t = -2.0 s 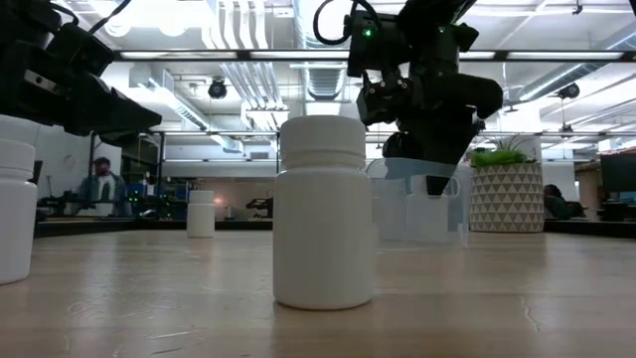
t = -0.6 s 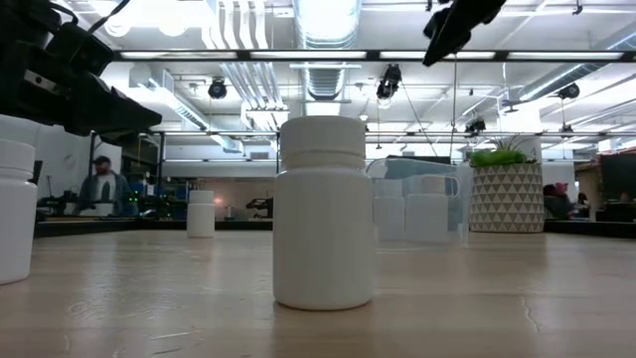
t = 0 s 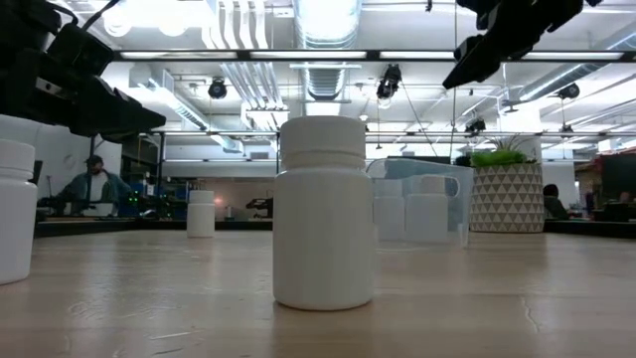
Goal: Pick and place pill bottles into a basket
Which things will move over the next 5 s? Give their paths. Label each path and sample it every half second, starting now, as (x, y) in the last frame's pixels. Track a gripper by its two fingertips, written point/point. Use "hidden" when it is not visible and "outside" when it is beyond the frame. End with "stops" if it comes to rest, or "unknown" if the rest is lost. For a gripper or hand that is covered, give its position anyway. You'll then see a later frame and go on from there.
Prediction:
robot's left gripper: (161, 127)/(161, 127) (169, 141)/(169, 141) (174, 142)/(173, 142) (187, 139)/(186, 140) (189, 131)/(186, 130) (190, 130)/(186, 129) (190, 129)/(187, 127) (190, 129)/(187, 127) (191, 133)/(187, 133) (201, 134)/(199, 134) (222, 134)/(222, 134)
robot's right gripper: (459, 74)/(446, 86) (464, 90)/(449, 100) (464, 93)/(450, 103) (451, 93)/(443, 97) (466, 93)/(466, 93) (489, 63)/(489, 63) (499, 60)/(499, 60) (497, 68)/(497, 68) (495, 76)/(495, 76) (497, 100)/(497, 100) (497, 100)/(497, 100)

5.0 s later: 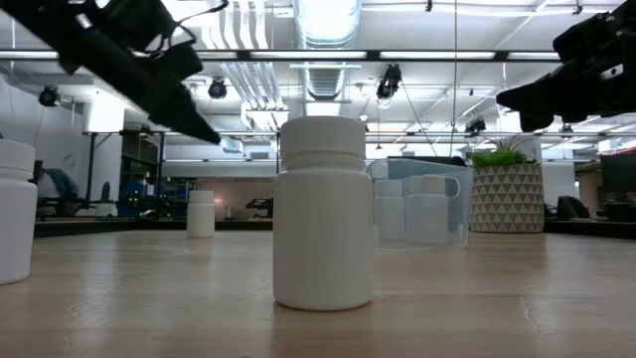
white pill bottle: (201, 214) (201, 214) (201, 214) (201, 214) (201, 214) (200, 214) (200, 214) (199, 214) (235, 167) (271, 121) (304, 134)
robot's left gripper: (222, 134)/(222, 134) (244, 132)/(244, 132) (233, 150)/(232, 155) (222, 180)/(216, 183) (215, 192)/(209, 193) (211, 196)/(205, 196) (211, 197)/(206, 198) (209, 196)/(206, 196) (233, 155)/(230, 152) (273, 101)/(268, 95) (308, 124)/(302, 119)

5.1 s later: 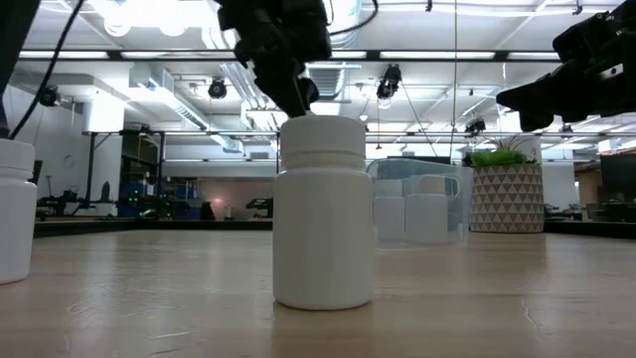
robot's left gripper: (313, 129)/(307, 124) (324, 147)/(317, 142) (328, 170)/(321, 167) (328, 191)/(320, 190) (327, 193)/(317, 192) (329, 185)/(317, 183) (316, 139)/(302, 136) (308, 116)/(289, 110) (294, 115)/(270, 106) (294, 121)/(270, 113) (289, 129)/(263, 121)

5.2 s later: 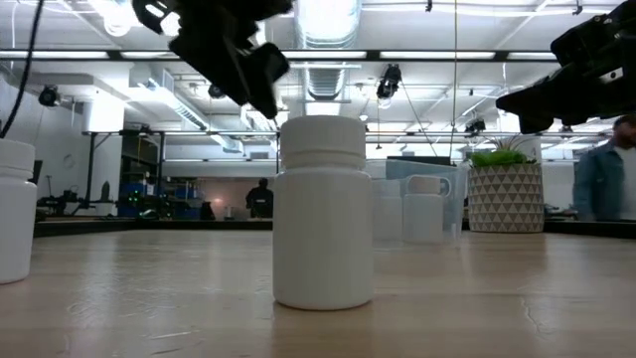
white pill bottle: (4, 212) (4, 212) (4, 212) (4, 212) (4, 212) (14, 207) (63, 184) (113, 161) (165, 141) (231, 133) (297, 125)
robot's left gripper: (276, 112)/(252, 102) (196, 109)/(155, 86) (135, 88)/(61, 47) (109, 98)/(21, 54) (82, 127)/outside (50, 151)/outside (41, 189)/outside (51, 170)/outside (204, 121)/(179, 115) (296, 100)/(283, 97) (321, 102)/(310, 101)

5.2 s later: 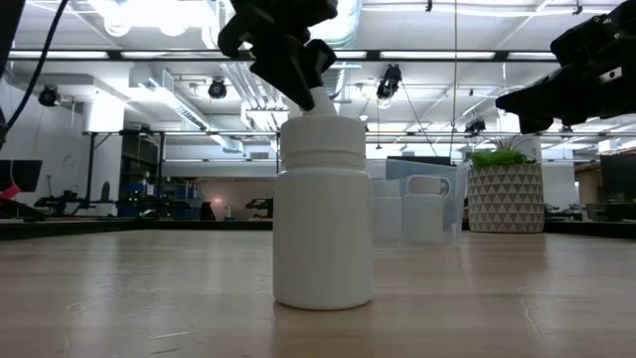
robot's left gripper: (326, 107)/(316, 107) (340, 123)/(331, 123) (341, 133)/(331, 133) (339, 135)/(329, 135) (345, 142)/(336, 140) (344, 174)/(335, 173) (343, 194)/(334, 194) (344, 194)/(332, 194) (351, 186)/(338, 185) (341, 166)/(326, 162) (356, 100)/(330, 94)

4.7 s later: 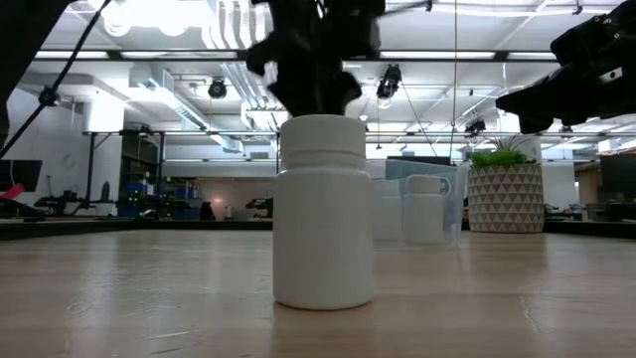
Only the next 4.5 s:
robot's left gripper: (341, 147)/(324, 145) (354, 78)/(320, 67) (377, 10)/outside (396, 78)/(347, 54) (364, 125)/(304, 102) (367, 110)/(314, 77) (354, 101)/(287, 60) (365, 112)/(306, 80) (353, 166)/(298, 155) (367, 162)/(314, 148)

